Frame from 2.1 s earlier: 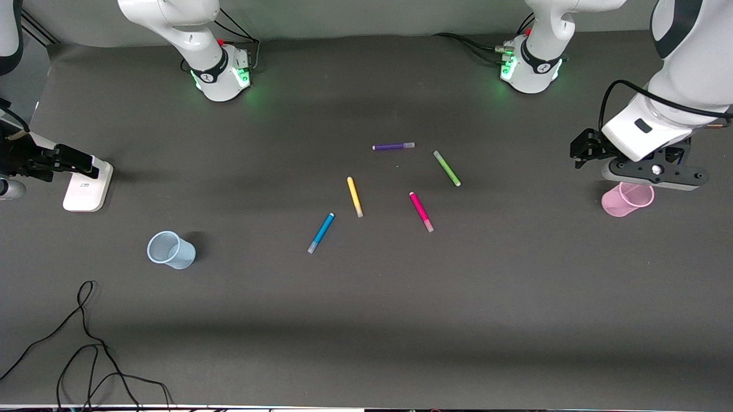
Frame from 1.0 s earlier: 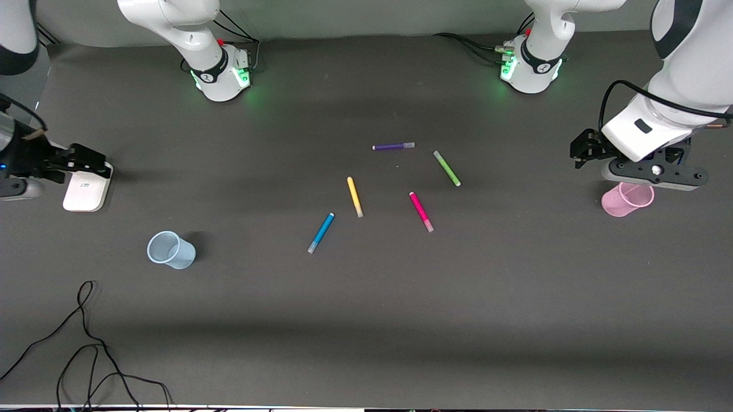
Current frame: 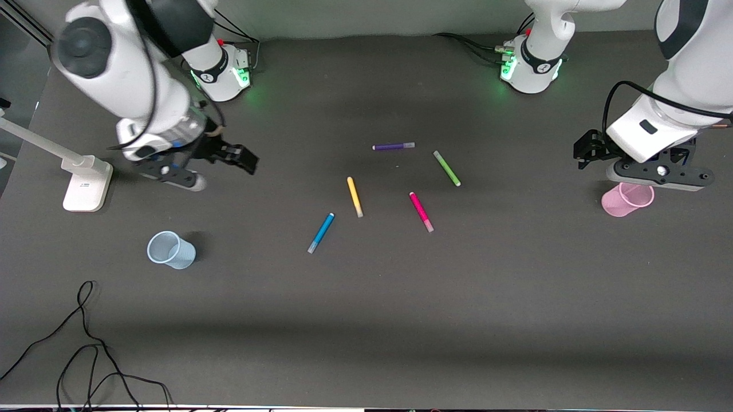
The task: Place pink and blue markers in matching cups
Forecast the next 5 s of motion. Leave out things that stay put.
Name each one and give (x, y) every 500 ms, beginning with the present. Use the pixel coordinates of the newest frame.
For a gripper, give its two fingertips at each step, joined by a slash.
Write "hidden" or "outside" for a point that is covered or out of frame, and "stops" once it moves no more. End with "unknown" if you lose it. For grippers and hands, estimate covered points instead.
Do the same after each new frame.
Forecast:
robot's left gripper: (582, 165)/(631, 171) (583, 165)/(631, 171) (583, 165)/(631, 171) (584, 166)/(632, 171) (584, 168)/(630, 170) (518, 179)/(557, 168) (464, 209)/(495, 191) (429, 217)/(453, 196) (416, 220)/(439, 201) (415, 217)/(437, 199) (414, 214)/(436, 199)
robot's right gripper: (216, 161)/(252, 171) (274, 151)/(306, 169) (291, 162)/(319, 181) (299, 179)/(324, 197) (310, 197)/(333, 214) (315, 205)/(337, 221) (315, 209)/(337, 225) (318, 213)/(334, 225) (323, 218)/(330, 223) (325, 219)/(329, 222) (320, 222)/(324, 225)

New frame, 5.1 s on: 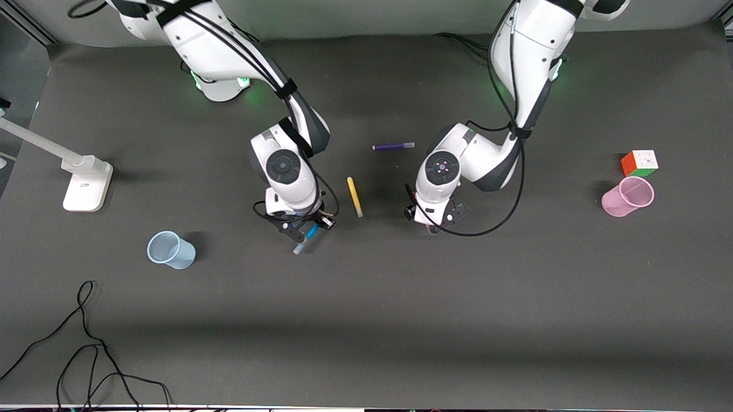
blue marker: (308, 237) (275, 235) (216, 230) (143, 222) (86, 216) (101, 204) (114, 199) (125, 205) (147, 214) (156, 223) (159, 228)
pink marker: hidden hidden hidden hidden hidden hidden (586, 212) (627, 207) (651, 200) (634, 200) (632, 201)
robot's left gripper: (414, 214)/(436, 199) (414, 213)/(432, 202) (419, 211)/(424, 208) (424, 209)/(429, 206) (467, 198)/(474, 196) (526, 199)/(534, 200) (583, 200)/(591, 204) (627, 204)/(633, 210) (645, 201)/(649, 207) (630, 197)/(633, 203) (628, 197)/(631, 202)
robot's right gripper: (318, 222)/(322, 225) (289, 217)/(295, 220) (228, 207)/(235, 210) (139, 202)/(147, 203) (80, 192)/(88, 191) (97, 179)/(104, 178) (108, 176)/(114, 175) (120, 188)/(126, 188) (143, 199)/(148, 199) (151, 206)/(156, 206) (153, 212)/(158, 212)

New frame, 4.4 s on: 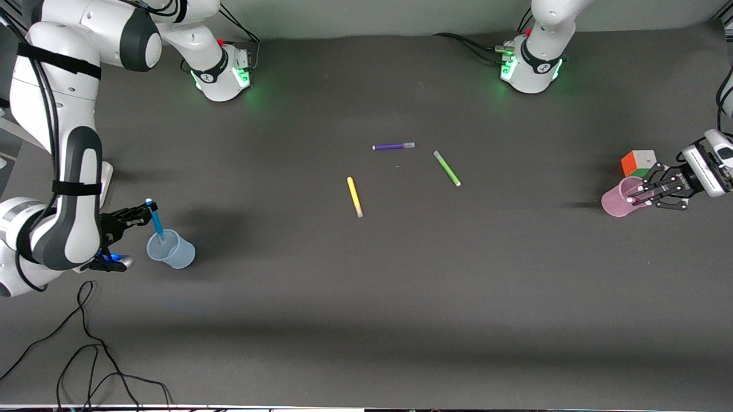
blue marker: (156, 222) (159, 227) (161, 232) (168, 244) stops
robot's left gripper: (631, 198)/(635, 204) (629, 197)/(632, 202) (624, 197)/(627, 202) (626, 198)/(629, 203) (629, 193)/(637, 208) (642, 188)/(661, 219) (656, 168)/(687, 199) (602, 152)/(644, 170) (549, 147)/(596, 155) stops
robot's right gripper: (150, 205)/(155, 205) (153, 211)/(158, 211) (155, 217)/(160, 217) (148, 220)/(165, 219) (133, 228)/(162, 225) (94, 219)/(131, 218) (72, 213)/(111, 211) (65, 200)/(105, 198) (46, 191)/(87, 189) (50, 186)/(90, 187) (50, 184)/(90, 184)

